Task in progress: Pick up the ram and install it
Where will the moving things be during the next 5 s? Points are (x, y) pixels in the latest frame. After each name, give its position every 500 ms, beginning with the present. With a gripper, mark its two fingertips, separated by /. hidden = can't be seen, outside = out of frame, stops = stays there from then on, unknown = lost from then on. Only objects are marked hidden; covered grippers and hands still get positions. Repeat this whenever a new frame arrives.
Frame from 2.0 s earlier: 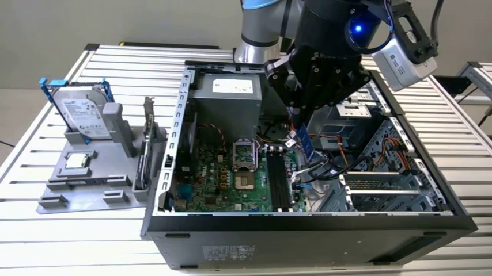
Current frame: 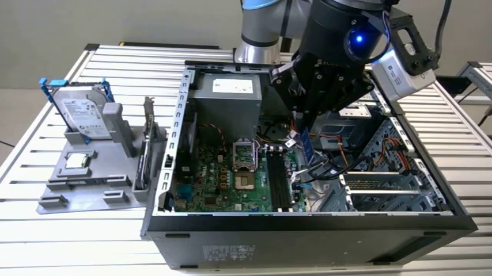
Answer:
blue RAM stick: (301, 128) (303, 131) (305, 133) (305, 135) (304, 135) (304, 136) (304, 137) stops
gripper: (303, 128)/(303, 128) (306, 130)/(306, 130) (306, 132)/(306, 132) (306, 134)/(306, 134) (305, 134)/(305, 134) (305, 135)/(305, 135) (305, 136)/(305, 136) (304, 137)/(304, 137) (303, 139)/(303, 139) stops

